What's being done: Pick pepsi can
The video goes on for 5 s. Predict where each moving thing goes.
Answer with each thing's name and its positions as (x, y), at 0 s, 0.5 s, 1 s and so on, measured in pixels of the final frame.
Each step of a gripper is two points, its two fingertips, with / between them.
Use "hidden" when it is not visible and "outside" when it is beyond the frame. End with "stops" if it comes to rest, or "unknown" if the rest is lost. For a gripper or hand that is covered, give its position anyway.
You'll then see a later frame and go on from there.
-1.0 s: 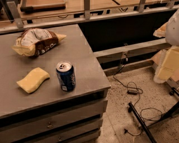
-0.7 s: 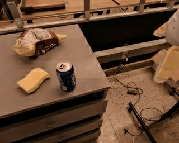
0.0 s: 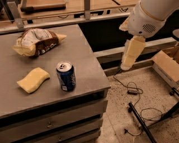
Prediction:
robot gripper with yellow fingers: (120, 28)/(125, 68) (116, 29)/(123, 69) (91, 30)/(107, 73) (66, 32)/(91, 77) (63, 37)/(87, 80) (60, 44)/(84, 84) (59, 50)/(80, 89) (58, 56)/(77, 91) (58, 61)/(71, 89) (58, 66)/(65, 84) (58, 66)/(65, 83)

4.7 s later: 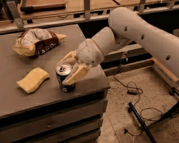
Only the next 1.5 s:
blue Pepsi can: (66, 77) (67, 77) (70, 68) (73, 59)
robot gripper with yellow fingers: (57, 66)/(64, 83) (58, 66)/(65, 83) (60, 56)/(68, 74) (63, 46)/(71, 66)

